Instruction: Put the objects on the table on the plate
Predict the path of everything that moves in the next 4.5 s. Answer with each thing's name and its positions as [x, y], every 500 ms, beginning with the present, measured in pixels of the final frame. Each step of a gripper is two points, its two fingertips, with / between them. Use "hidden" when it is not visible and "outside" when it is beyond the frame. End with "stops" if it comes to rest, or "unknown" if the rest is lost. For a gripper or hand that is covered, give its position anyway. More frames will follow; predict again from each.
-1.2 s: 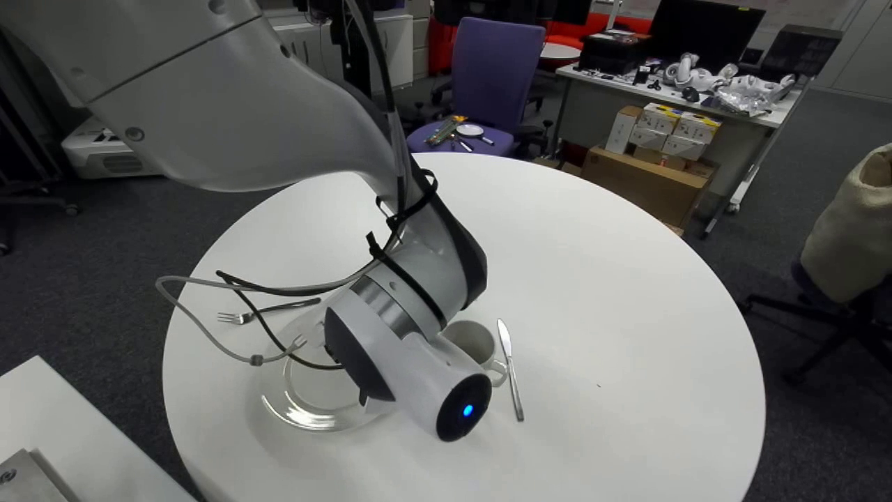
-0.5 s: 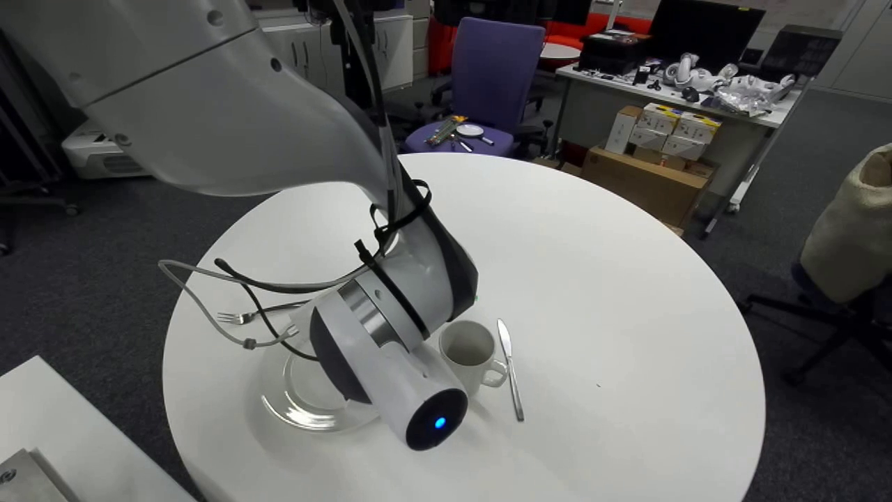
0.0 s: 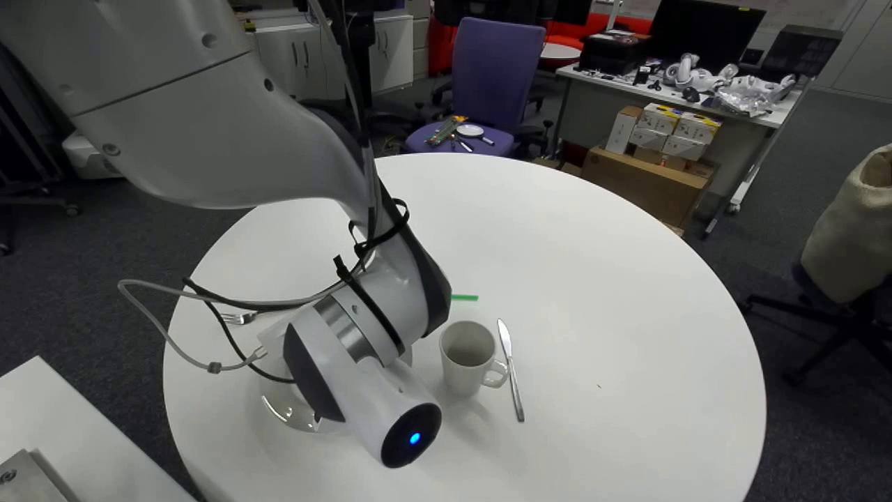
gripper: [298, 334]/[331, 312] [300, 360]/[334, 336] [306, 353]/[339, 327] [302, 348]/[342, 315] [308, 353]/[348, 318] [318, 333]/[349, 292] [316, 317]/[344, 274] [324, 318]/[348, 273] [321, 301]/[332, 260] [299, 279]/[297, 252]

